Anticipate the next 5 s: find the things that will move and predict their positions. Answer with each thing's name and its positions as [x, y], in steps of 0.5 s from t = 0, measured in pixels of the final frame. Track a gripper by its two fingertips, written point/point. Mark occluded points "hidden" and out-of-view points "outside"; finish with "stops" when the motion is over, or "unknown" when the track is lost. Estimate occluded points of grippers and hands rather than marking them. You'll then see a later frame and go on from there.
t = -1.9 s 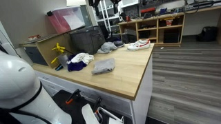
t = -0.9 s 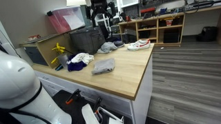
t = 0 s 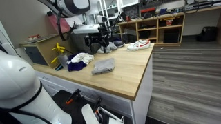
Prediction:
grey cloth: [104, 66] [104, 66] [104, 66] [104, 66] [104, 66] [104, 66] [104, 66] [104, 66] [105, 66] [108, 64] [113, 65]
gripper: [105, 52]/[93, 52] [104, 57]/[93, 57] [105, 61]/[94, 60] [102, 71]/[92, 68] [97, 74]/[88, 70] [99, 72]/[93, 70] [97, 71]/[96, 71] [101, 67]/[100, 67] [106, 61]/[105, 61] [114, 56]/[114, 56] [123, 54]/[123, 53]

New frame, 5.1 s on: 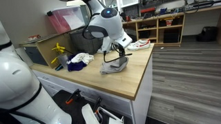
grey cloth: [114, 66] [117, 67] [117, 67] [117, 67] [117, 67] [117, 67] [117, 67] [118, 66] [122, 63] [125, 65] [126, 65]
gripper: [124, 56]/[124, 54] [118, 59]/[117, 52] [108, 64]/[105, 57] [111, 66]/[105, 60] [114, 64]/[109, 60] [116, 66]/[113, 63] [114, 63]/[114, 63] [120, 56]/[119, 56] [129, 50]/[129, 50] [130, 38]/[126, 39] [119, 50]/[113, 51]

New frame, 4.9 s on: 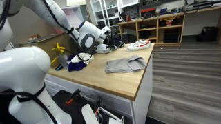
grey cloth: [126, 65] [126, 65] [126, 65] [126, 65] [126, 65] [126, 65] [122, 66] [112, 68] [105, 69] stops
gripper: [122, 46]/[115, 48] [117, 57]/[110, 56] [113, 63]/[110, 61] [109, 64]/[109, 64] [109, 69]/[109, 69] [109, 69]/[109, 69] [106, 69]/[106, 69] [95, 71]/[95, 71] [88, 74]/[87, 72] [90, 74]/[84, 70] [89, 66]/[81, 63]

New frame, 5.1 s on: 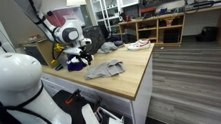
gripper: [90, 64]/[82, 63] [100, 61]/[92, 60] [112, 63]/[103, 62] [119, 70]/[110, 68] [121, 74]/[113, 71] [117, 73]/[114, 71] [115, 72]/[115, 72] [116, 63]/[115, 63] [105, 59]/[105, 59] [101, 57]/[101, 56] [104, 53]/[104, 53]

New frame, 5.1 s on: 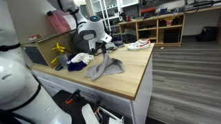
gripper: [105, 52]/[105, 52] [106, 52]/[106, 51] [102, 52]/[101, 50] [94, 62]/[90, 57] [100, 70]/[92, 66] [102, 76]/[92, 74] [103, 75]/[96, 74] [98, 77]/[96, 76] [94, 75]/[94, 75] [91, 70]/[90, 70] [88, 68]/[88, 68]

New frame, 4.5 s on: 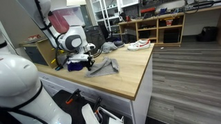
gripper: [90, 70]/[90, 70] [88, 68]/[88, 68] [88, 65]/[88, 65] [90, 63]/[90, 63] [91, 58]/[91, 58] [95, 56]/[93, 56] [98, 52]/[93, 52] [101, 50]/[94, 50] [105, 56]/[99, 55] [107, 63]/[105, 63] [106, 68]/[106, 68]

